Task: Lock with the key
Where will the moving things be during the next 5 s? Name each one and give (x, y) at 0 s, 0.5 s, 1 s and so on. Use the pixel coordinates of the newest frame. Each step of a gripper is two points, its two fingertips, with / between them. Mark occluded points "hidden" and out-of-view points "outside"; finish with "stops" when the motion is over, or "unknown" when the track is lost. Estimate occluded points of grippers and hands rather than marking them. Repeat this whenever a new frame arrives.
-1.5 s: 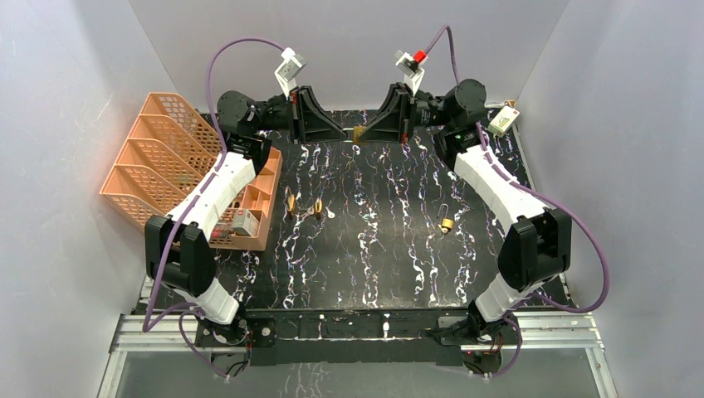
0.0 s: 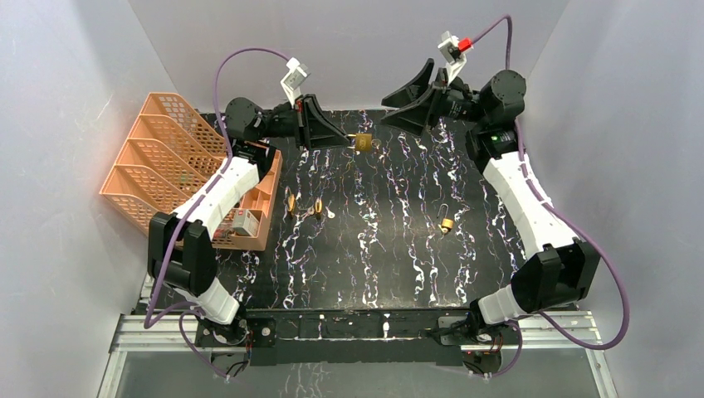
brass padlock: (361, 142) (357, 138) (355, 136) (353, 135) (347, 117) hidden (342, 203) (342, 206) (342, 209) stops
small silver key: (375, 143) (371, 138) (370, 136) (367, 137) hidden hidden hidden hidden hidden hidden (356, 218)
robot's left gripper: (351, 141)/(351, 142) (347, 137)/(347, 138) (346, 136)/(346, 136) (334, 130)/(333, 131) (348, 137)/(349, 138) (338, 186)/(340, 186) (340, 200)/(341, 200) (344, 208)/(345, 208) (340, 211)/(342, 211) (339, 211)/(342, 210) (331, 196)/(354, 193)
robot's right gripper: (379, 119)/(381, 101) (377, 132)/(379, 124) (367, 136)/(367, 133) (386, 133)/(386, 133) (403, 133)/(403, 133) (384, 175)/(384, 175) (366, 195)/(366, 195) (361, 198)/(361, 198) (359, 204)/(359, 204) (354, 210)/(357, 210) (358, 195)/(380, 199)

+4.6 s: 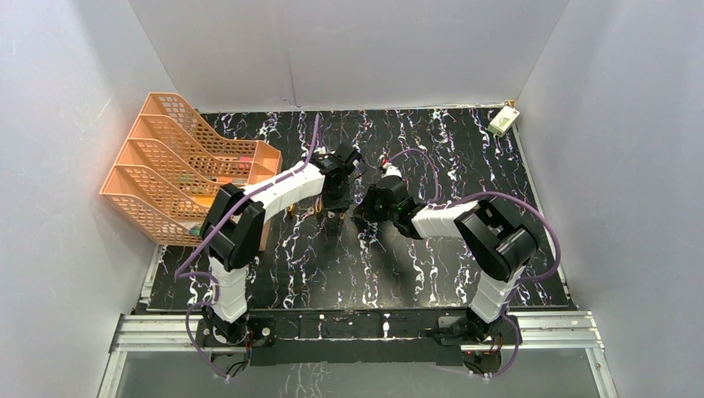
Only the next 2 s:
robot's left gripper: (340, 211)/(342, 211) (333, 200)/(351, 198) (316, 174)/(348, 167) (310, 181)/(341, 175) (310, 183)/(341, 176)
robot's right gripper: (355, 210)/(356, 210) (355, 203)/(372, 207) (446, 183)/(470, 197) (442, 216)/(462, 223) (441, 222)/(457, 228)

